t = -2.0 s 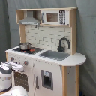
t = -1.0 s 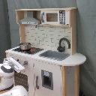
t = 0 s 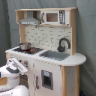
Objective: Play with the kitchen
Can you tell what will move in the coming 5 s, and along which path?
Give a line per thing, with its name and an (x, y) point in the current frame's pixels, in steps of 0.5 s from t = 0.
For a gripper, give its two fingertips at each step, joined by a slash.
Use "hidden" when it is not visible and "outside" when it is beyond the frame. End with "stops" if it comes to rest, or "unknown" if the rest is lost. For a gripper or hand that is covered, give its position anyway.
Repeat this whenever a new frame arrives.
gripper: (21, 61)/(27, 66) (21, 60)/(27, 65) (22, 59)/(27, 66) (23, 60)/(28, 66) (26, 63)/(26, 63) stops

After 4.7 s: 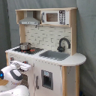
gripper: (26, 63)/(26, 63) (26, 63)/(26, 63) (27, 63)/(27, 63) (24, 64)/(30, 64) (24, 63)/(30, 65) (19, 64)/(25, 67) (16, 64)/(22, 66) (11, 64)/(18, 67) (7, 64)/(13, 66) (0, 65)/(7, 67) outside/(4, 68)

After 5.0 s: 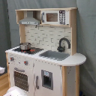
gripper: outside/(4, 68) outside/(3, 68) outside/(2, 69) outside/(1, 67) outside/(3, 66) (3, 63)/(8, 65) (4, 62)/(9, 64) (7, 60)/(12, 63) (8, 59)/(14, 61) (9, 58)/(15, 60) (13, 59)/(13, 59)

